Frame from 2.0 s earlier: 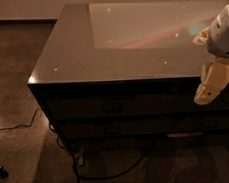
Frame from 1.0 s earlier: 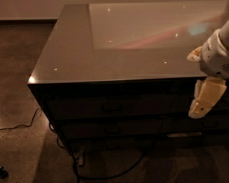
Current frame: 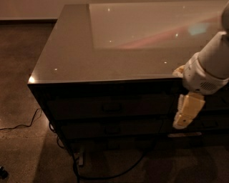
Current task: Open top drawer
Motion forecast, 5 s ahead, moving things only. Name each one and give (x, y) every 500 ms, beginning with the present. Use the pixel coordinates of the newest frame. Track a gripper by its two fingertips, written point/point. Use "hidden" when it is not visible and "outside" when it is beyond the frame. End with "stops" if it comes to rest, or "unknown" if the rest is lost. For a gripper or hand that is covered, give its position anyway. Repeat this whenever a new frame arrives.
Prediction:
robot gripper: (173, 74)/(177, 127) (163, 83)/(165, 130) (159, 87)/(160, 132) (145, 88)/(147, 132) (139, 89)/(140, 131) (136, 91)/(137, 130) (134, 92)/(133, 129) (134, 96)/(132, 132) (135, 97)/(131, 131) (133, 98)/(129, 131) (131, 99)/(126, 130)

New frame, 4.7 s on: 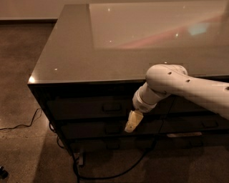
dark gray drawer with metal handle: (111, 105) (111, 105) (111, 105) (111, 105) (111, 105) (111, 105) (111, 107) (111, 111) (112, 113) (112, 115) (113, 123)
green chip bag: hidden hidden hidden hidden hidden hidden hidden (110, 92) (111, 94) (111, 95) (112, 105)
robot gripper: (132, 99)/(128, 131) (131, 99)/(126, 130) (130, 98)/(124, 129) (129, 97)/(124, 127) (128, 97)/(122, 127) (126, 98)/(121, 126) (126, 99)/(123, 120) (126, 103)/(124, 117) (126, 106)/(123, 122) (128, 108)/(124, 134) (127, 116)/(126, 152)

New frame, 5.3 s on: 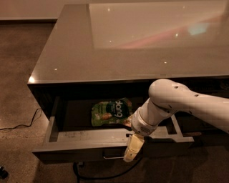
dark gray drawer with metal handle: (113, 129) (113, 130) (113, 130) (113, 130) (113, 130) (113, 130) (113, 130) (114, 131) (114, 135) (114, 136) (114, 137)
green chip bag: (112, 113) (113, 114) (113, 114) (113, 114) (113, 114) (113, 114) (113, 114) (113, 116) (113, 120) (113, 121) (113, 123)
robot gripper: (125, 122)/(127, 160) (127, 118)/(126, 159) (125, 122)/(124, 162) (126, 125)/(125, 163) (130, 127)/(129, 149) (132, 127)/(131, 137) (132, 124)/(132, 131) (133, 130)/(133, 136) (133, 133)/(134, 139) (135, 136)/(136, 143) (137, 140)/(137, 147)

